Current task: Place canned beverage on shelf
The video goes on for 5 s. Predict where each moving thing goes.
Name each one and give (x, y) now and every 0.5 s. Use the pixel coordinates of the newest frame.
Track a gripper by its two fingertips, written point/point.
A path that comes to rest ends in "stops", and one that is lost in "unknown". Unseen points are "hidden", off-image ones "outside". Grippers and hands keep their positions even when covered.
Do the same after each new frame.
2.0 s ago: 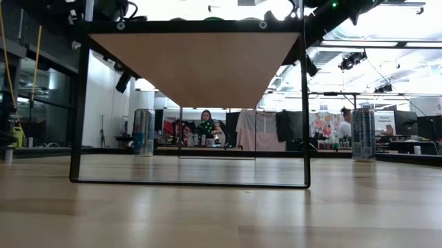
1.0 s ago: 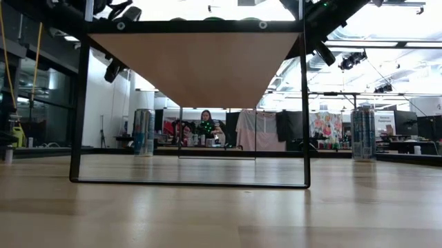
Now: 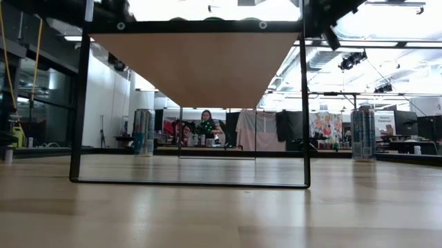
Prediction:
left gripper: (113, 63)/(141, 52) (119, 26)/(132, 21) (123, 4)/(127, 3) stops
right gripper: (304, 39)/(336, 49) (309, 22)/(324, 26) (312, 13)/(317, 12) (313, 14)/(318, 13) outside outside outside outside outside outside outside

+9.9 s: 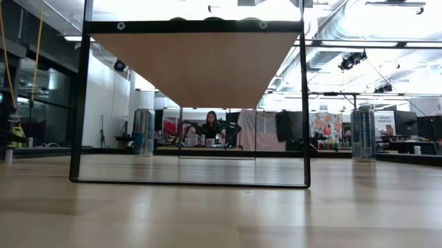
pink and white beverage can: hidden hidden hidden hidden hidden hidden hidden hidden (291, 0) (243, 0) (194, 9)
right gripper: outside outside outside outside outside outside outside outside outside (184, 0)/(227, 3) (165, 4)/(209, 12)

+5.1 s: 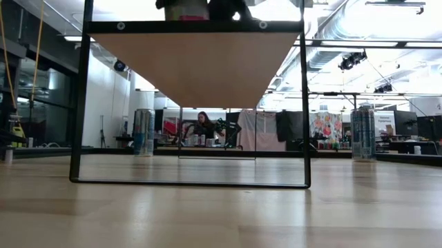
pink and white beverage can: (187, 13) (186, 14) (184, 16) (184, 16) (184, 16) (184, 16) (184, 16) (185, 16) (187, 17) (198, 24) (204, 28)
left gripper: outside outside outside outside outside outside outside outside (191, 12)/(173, 28) (186, 24)/(176, 31) outside
right gripper: (157, 6)/(202, 16) (155, 7)/(200, 17) (154, 8)/(199, 18) (165, 10)/(205, 19) (209, 9)/(211, 14) outside outside outside outside outside (290, 13)/(294, 16)

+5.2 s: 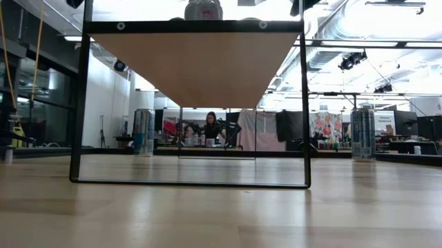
pink and white beverage can: (204, 28) (204, 28) (204, 28) (204, 28) (197, 28) (190, 28) (183, 28) (182, 28) (180, 28) (178, 28) (177, 28)
right gripper: (290, 13)/(294, 16) (266, 18)/(271, 21) (242, 24)/(247, 26) (218, 29)/(224, 32) (211, 28)/(217, 31) (206, 24)/(211, 27) (204, 14)/(208, 18) (208, 9)/(213, 14) (203, 14)/(208, 18) (195, 20)/(201, 24) (189, 25)/(195, 28)

